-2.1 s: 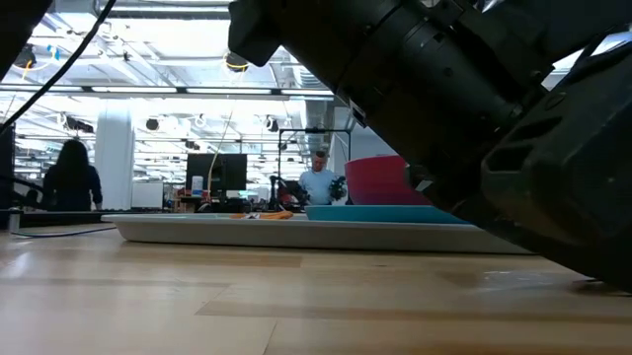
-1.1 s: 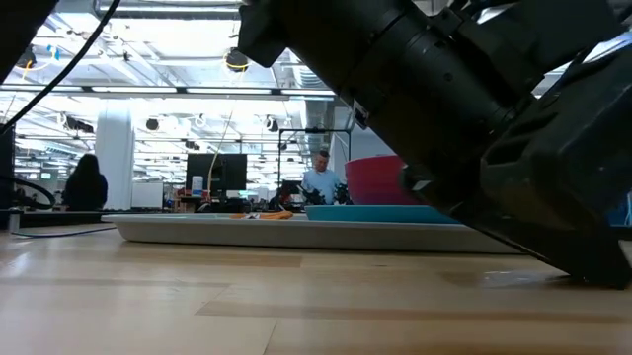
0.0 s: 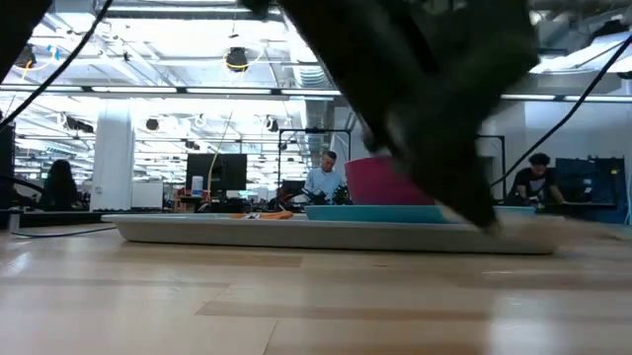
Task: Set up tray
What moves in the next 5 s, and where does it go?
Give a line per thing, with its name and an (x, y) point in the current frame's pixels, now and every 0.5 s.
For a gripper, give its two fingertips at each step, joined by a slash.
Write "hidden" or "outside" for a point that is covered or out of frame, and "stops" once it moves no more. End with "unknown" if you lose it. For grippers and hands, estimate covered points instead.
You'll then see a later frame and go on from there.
knife with green handle: (578, 233) (338, 166) (255, 158) (285, 107) (274, 132) (265, 132) (268, 109) (265, 105) (258, 94) (249, 78) (242, 65)
teal plate: (420, 214) (420, 214) (394, 213) stops
pink bowl: (413, 180) (413, 180) (391, 186) stops
robot's left gripper: (494, 216)/(494, 216) (241, 90)/(241, 90) (183, 82)/(183, 82) (241, 20)/(241, 20) (233, 88)/(233, 88) (233, 84)/(233, 84) (226, 31)/(226, 31) (233, 39)/(233, 39) (229, 37)/(229, 37) (218, 3)/(218, 3) (219, 7)/(219, 7)
robot's right gripper: outside outside outside outside (603, 107)/(603, 107) (506, 59)/(506, 59) outside outside (322, 63)/(320, 65) (253, 47)/(256, 47) (235, 11)/(238, 16)

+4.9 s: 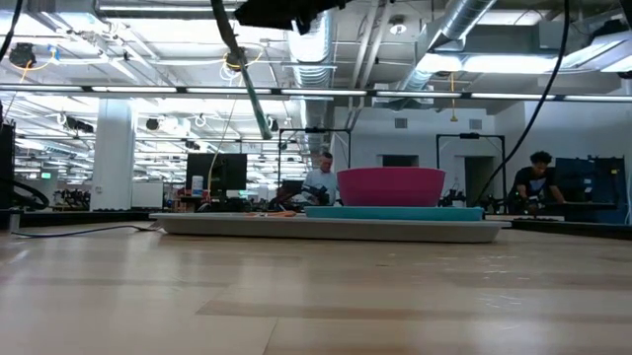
knife with green handle: (242, 65) (241, 67) (240, 69) (239, 71) (241, 72) (252, 91) (251, 123) (246, 156) (244, 171) (246, 177) (252, 194)
robot's left gripper: (219, 5)/(219, 5) (225, 4)/(225, 4) (222, 5)/(222, 5) (222, 6)/(222, 6) (217, 4)/(217, 4) (220, 9)/(215, 6) outside outside stops
robot's right gripper: (237, 16)/(241, 21) (213, 17)/(218, 21) (216, 26)/(218, 27) (217, 29)/(217, 29) (218, 37)/(218, 37) (228, 65)/(228, 65) (234, 66)/(234, 66) (237, 138)/(237, 138) (240, 157)/(240, 157) (244, 162)/(244, 162) (259, 180)/(259, 180)

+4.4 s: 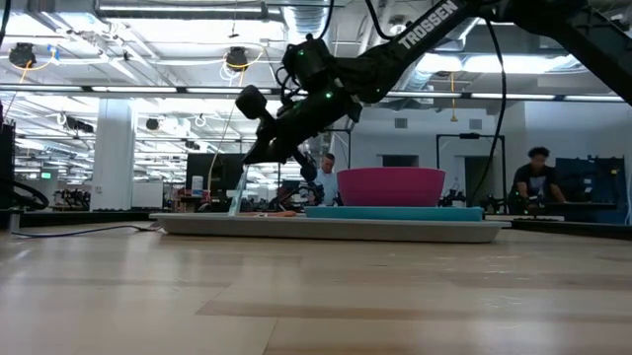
knife with green handle: (245, 174) (251, 191) (256, 208) (259, 215) (259, 216) (259, 216) (259, 216) (259, 216) (260, 216) (266, 216) (272, 216)
grey tray: (331, 228) (331, 228) (331, 228) (331, 228) (331, 228) (331, 228) (331, 228) (331, 228) (332, 228) (341, 228) (350, 229)
teal plate: (394, 213) (394, 213) (394, 213) (394, 213) (394, 213) (394, 213) (394, 213) (394, 213) (395, 213) (402, 213) (409, 214)
pink bowl: (391, 186) (391, 186) (391, 186) (391, 186) (391, 186) (391, 186) (391, 186) (391, 186) (392, 186) (398, 187) (405, 187)
dark blue metal fork: (85, 232) (85, 232) (85, 232) (85, 232) (85, 232) (85, 232) (85, 232) (85, 232) (83, 231) (97, 220) (154, 192)
robot's left gripper: outside outside outside outside outside (125, 62)/(129, 60) (109, 202)/(114, 200) (124, 211)/(129, 212) (117, 230)/(122, 233) (122, 229)/(122, 229) (193, 165)/(193, 165)
robot's right gripper: (245, 160)/(245, 160) (258, 183)/(258, 183) (266, 190)/(271, 194) (264, 190)/(273, 197) (259, 125)/(267, 135) (323, 27)/(327, 35) (348, 47)/(351, 52) (343, 66)/(346, 70) (343, 67)/(347, 72) (343, 67)/(347, 72) (347, 71)/(351, 75)

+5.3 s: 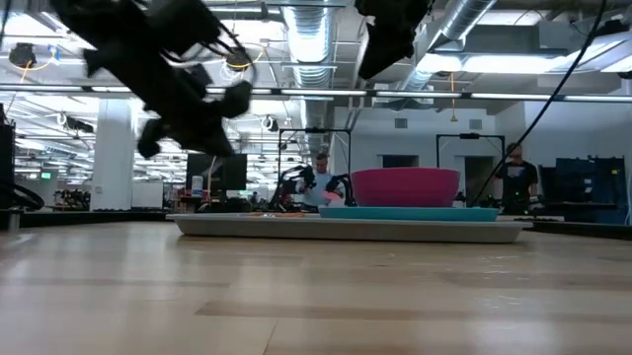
dark blue metal fork: (205, 173) (230, 186) (255, 199) (274, 210) (269, 212) stops
robot's left gripper: (229, 154)/(229, 154) (287, 198)/(287, 198) (300, 194)/(300, 194) (288, 199)/(288, 199) (271, 202)/(274, 202) (274, 205)/(282, 205) (275, 95)/(280, 96) (157, 48)/(161, 47) (165, 43)/(166, 40) (170, 80)/(170, 77) (166, 108)/(166, 106)
robot's right gripper: (358, 74)/(361, 77) (380, 79)/(384, 82) (387, 86)/(391, 88) (389, 87)/(392, 89) (391, 88)/(395, 90) (391, 88)/(395, 90) (412, 67)/(415, 69) outside/(454, 4) (481, 40)/(473, 49) (491, 76)/(485, 83) (489, 96)/(484, 102)

